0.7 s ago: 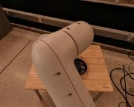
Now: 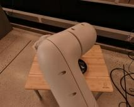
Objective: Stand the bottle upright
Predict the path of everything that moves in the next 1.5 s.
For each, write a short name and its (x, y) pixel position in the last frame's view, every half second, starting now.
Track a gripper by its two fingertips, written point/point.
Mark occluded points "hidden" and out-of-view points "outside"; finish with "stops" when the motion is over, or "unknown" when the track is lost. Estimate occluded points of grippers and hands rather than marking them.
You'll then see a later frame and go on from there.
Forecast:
robot gripper: (46, 61)/(53, 58) (47, 62)/(54, 59) (47, 63)/(54, 60) (48, 64)/(54, 61)

